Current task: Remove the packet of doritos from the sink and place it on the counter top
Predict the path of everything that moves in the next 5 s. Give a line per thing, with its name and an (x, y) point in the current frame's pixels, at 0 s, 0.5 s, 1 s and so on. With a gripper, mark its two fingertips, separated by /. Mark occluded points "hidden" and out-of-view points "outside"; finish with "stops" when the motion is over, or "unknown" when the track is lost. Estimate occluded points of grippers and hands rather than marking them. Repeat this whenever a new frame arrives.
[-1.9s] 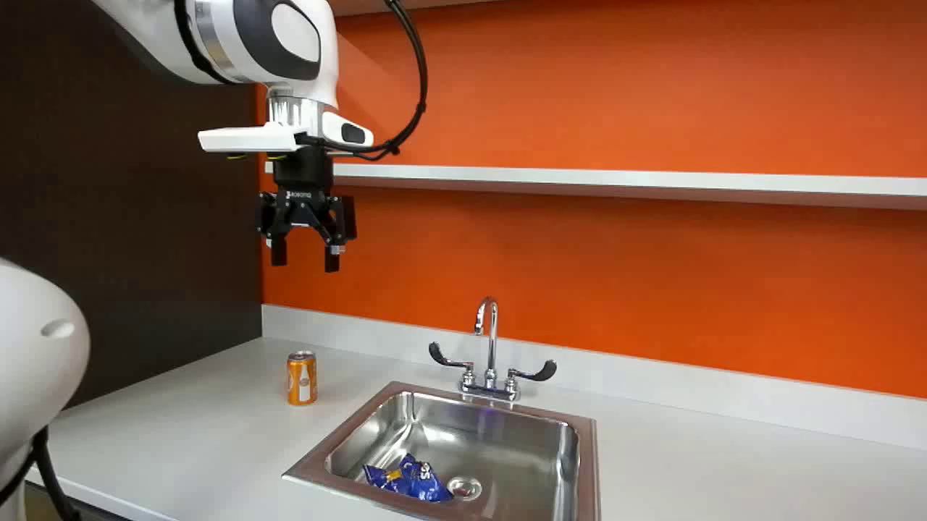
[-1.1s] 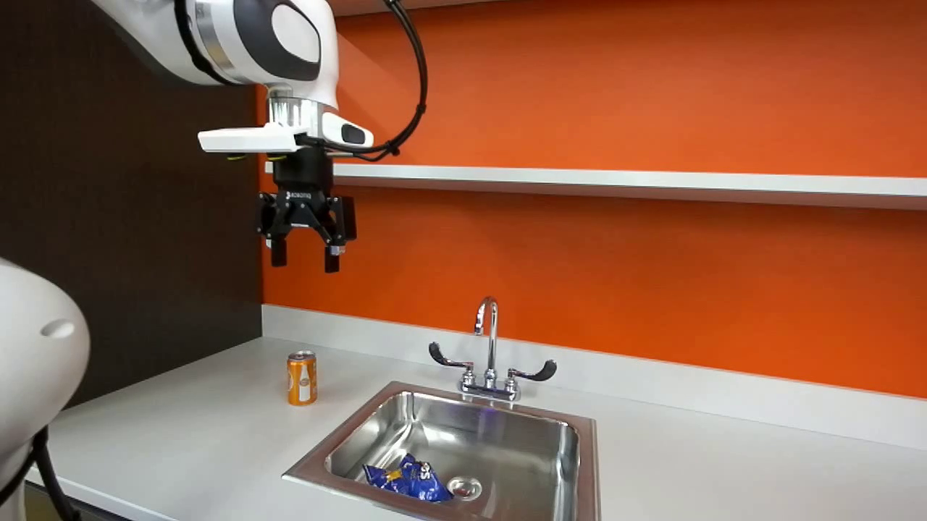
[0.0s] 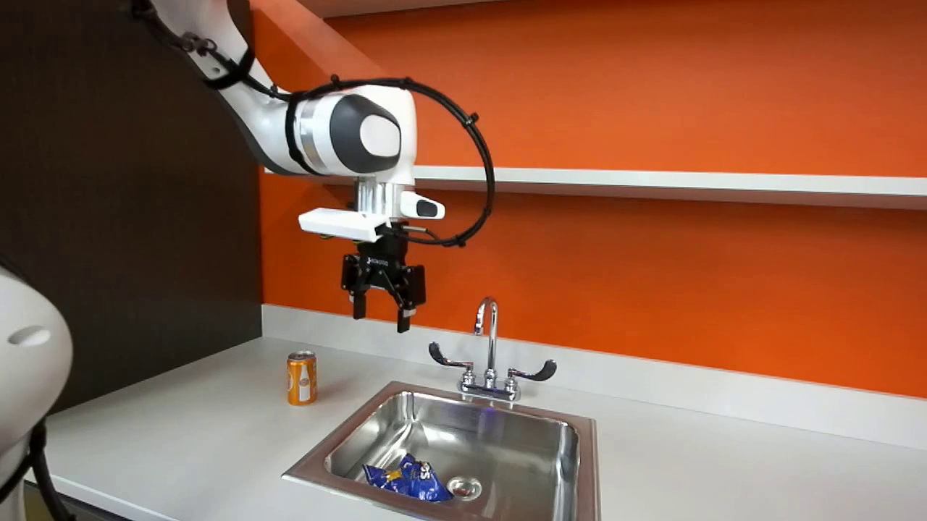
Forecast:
gripper: (403, 329)/(361, 318) (420, 368)/(380, 357) (424, 401)/(385, 389) (419, 424)/(383, 410) (417, 439)/(382, 423) (421, 452)/(388, 435) (421, 466)/(388, 449) (420, 478)/(388, 461) (424, 488)/(392, 472) (428, 488)/(396, 471) (423, 488)/(405, 479)

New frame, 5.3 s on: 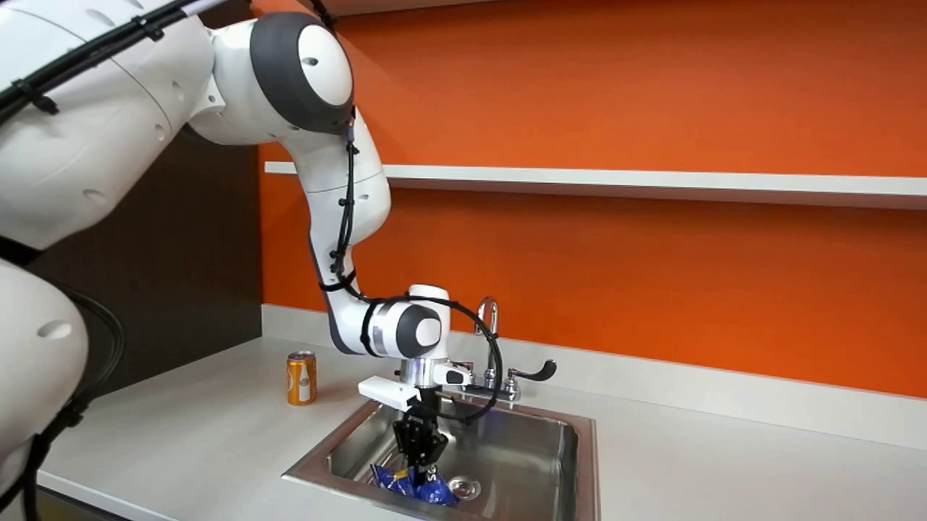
blue Doritos packet: (416, 488) (420, 471) (425, 454) (413, 432) (389, 405) (353, 389) (312, 393) (286, 405) (283, 416) (281, 426) (281, 426)
gripper: (419, 484)/(412, 481) (421, 476)/(420, 476) (431, 451)/(431, 451) (425, 417)/(424, 417) (400, 393)/(400, 393) (358, 376)/(358, 376) (317, 380)/(316, 381) (292, 390)/(291, 390) (284, 403)/(284, 404) (295, 403)/(276, 406) (316, 373)/(273, 380)

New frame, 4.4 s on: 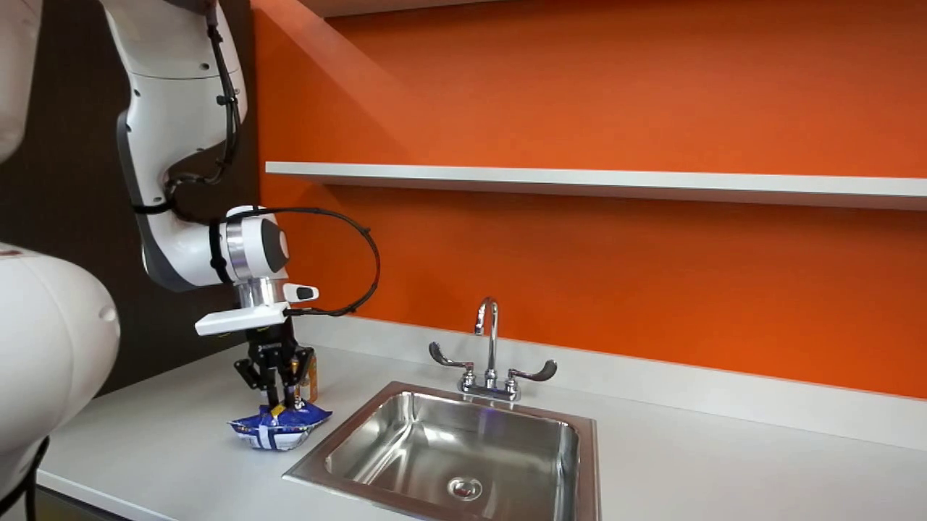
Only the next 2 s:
gripper: (291, 404)/(277, 407) (314, 380)/(274, 386) (313, 356)/(268, 360) (319, 340)/(276, 340) (329, 339)/(285, 338)

